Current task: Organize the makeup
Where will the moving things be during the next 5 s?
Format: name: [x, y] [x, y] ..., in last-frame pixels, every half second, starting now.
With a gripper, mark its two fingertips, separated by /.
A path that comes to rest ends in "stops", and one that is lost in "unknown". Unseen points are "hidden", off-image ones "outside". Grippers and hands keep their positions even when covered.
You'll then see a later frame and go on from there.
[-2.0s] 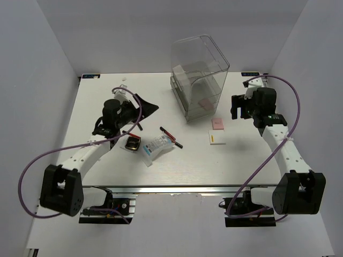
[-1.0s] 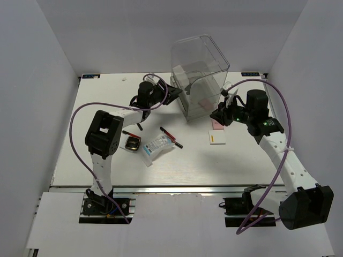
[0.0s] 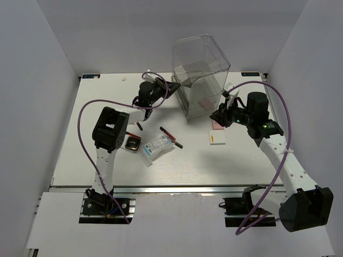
robot's left gripper: [180, 84]/[180, 84] [174, 84]/[174, 84] [168, 77]/[168, 76] [166, 72]/[166, 71] [165, 69]/[165, 69] [164, 66]/[164, 66] [164, 66]/[164, 66] [153, 72]/[155, 66] [116, 120]/[123, 107] [117, 124]/[120, 114] [118, 115]/[118, 115]
robot's right gripper: [210, 116]/[212, 113] [210, 116]/[212, 113] [194, 104]/[201, 99] [179, 94]/[186, 93] [176, 88]/[181, 89] [175, 82]/[178, 83] stops

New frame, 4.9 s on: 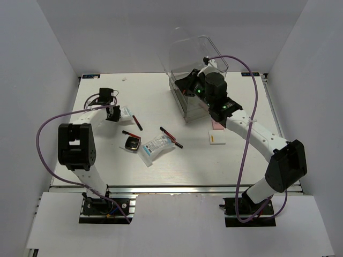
white and blue packet: [122, 115] [144, 91] [171, 72] [183, 73] [185, 78] [185, 78] [185, 78] [185, 78] [185, 78] [185, 78] [188, 78]
white and blue packet: [156, 148] [156, 148] [156, 148] [156, 148] [156, 148] [156, 148] [156, 146] [155, 129] [159, 105] [178, 75] [188, 80]
robot's left gripper: [118, 116]/[118, 116] [144, 94]/[144, 94] [179, 76]/[179, 76] [187, 85]/[189, 80] [169, 91]/[170, 90] [153, 129]/[162, 130] [153, 143]/[157, 145] [159, 139]/[159, 139] [152, 99]/[152, 99] [174, 76]/[174, 76] [188, 75]/[187, 70]

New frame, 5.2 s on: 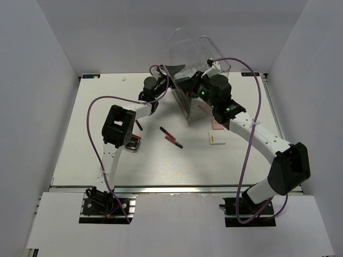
clear acrylic makeup organizer: [198, 78] [198, 78] [198, 79] [196, 81] [195, 83] stops
white and blue packet: [189, 78] [189, 78] [189, 78] [187, 82] [185, 86] stops
white and blue packet: [192, 82] [194, 83] [195, 85] [196, 89] [197, 92] stops
robot's left gripper: [189, 77]/[185, 66] [181, 81]/[178, 67] [148, 100]/[149, 85] [147, 106]/[151, 92] [152, 101]/[156, 87] [168, 92]/[169, 82] [166, 83]/[164, 76] [166, 76]/[163, 69] [153, 105]/[157, 90] [167, 104]/[168, 100] [169, 103]/[170, 99]
robot's right gripper: [180, 82]/[180, 82] [180, 82]/[180, 82] [180, 83]/[182, 83] [175, 87]/[189, 86] [177, 96]/[191, 94] [176, 95]/[190, 93] [176, 95]/[190, 93] [182, 110]/[196, 106] [196, 112]/[210, 106] [205, 113]/[209, 109] [207, 111]/[211, 108]

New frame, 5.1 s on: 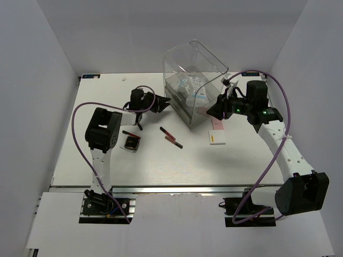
robot's left gripper: [169, 103]/[170, 99] [173, 100]/[173, 96] [175, 99]/[175, 99] [167, 103]/[167, 103] [163, 109]/[164, 104] [151, 105]/[157, 94] [108, 114]/[119, 103] [93, 122]/[106, 110] [96, 129]/[107, 117] [97, 132]/[108, 120] [100, 137]/[111, 125]
robot's right gripper: [207, 111]/[211, 108] [207, 113]/[211, 109] [208, 113]/[212, 109] [208, 112]/[212, 109] [207, 115]/[213, 109] [213, 152]/[215, 138] [184, 159]/[186, 150] [170, 150]/[176, 140] [173, 150]/[178, 143] [174, 149]/[179, 143] [174, 147]/[175, 146]

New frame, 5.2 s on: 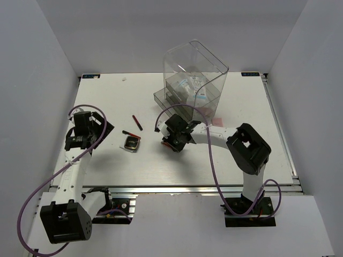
coral lip gloss tube with black cap: [170, 147] [166, 147] [165, 113] hidden [175, 116] [175, 116] [175, 116] [175, 116] [175, 116] [175, 116] hidden
orange-red lip gloss tube with black cap: [131, 134] [131, 134] [131, 134] [131, 134] [131, 134] [131, 134] [130, 137] [132, 125] [147, 103] [165, 93] [168, 97]
robot's left gripper: [101, 139]/[112, 127] [107, 141]/[115, 129] [113, 144]/[120, 133] [115, 143]/[122, 132] [119, 135]/[125, 128] [123, 133]/[128, 128] [124, 135]/[126, 133] [127, 125]/[128, 123] [144, 99]/[145, 98] [163, 87]/[164, 86] [164, 98]/[170, 92]
robot's right gripper: [174, 150]/[175, 148] [168, 152]/[169, 151] [165, 114]/[166, 112] [175, 110]/[177, 108] [168, 116]/[177, 105] [168, 116]/[178, 102] [169, 118]/[179, 104] [170, 118]/[179, 104] [178, 112]/[178, 112] [187, 112]/[187, 112] [187, 119]/[189, 112]

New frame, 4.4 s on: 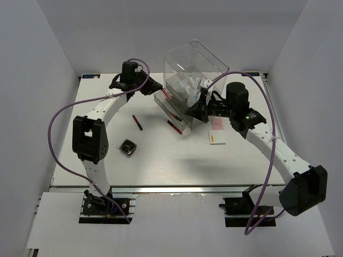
coral lip gloss tube with black cap: [175, 116] hidden hidden hidden hidden [182, 111] [182, 111] [182, 111] [182, 111] hidden hidden
orange-red lip gloss tube with black cap: [164, 93] [167, 97] [170, 101] [171, 105] [172, 104] [175, 105] stops
robot's left gripper: [160, 88]/[161, 86] [165, 97]/[169, 92] [156, 98]/[163, 93] [130, 115]/[136, 108] [130, 119]/[136, 113] stops
robot's right gripper: [185, 112]/[185, 112] [187, 116]/[190, 111] [179, 137]/[182, 131] [173, 143]/[177, 134] [173, 135]/[180, 126] [173, 136]/[179, 127] stops

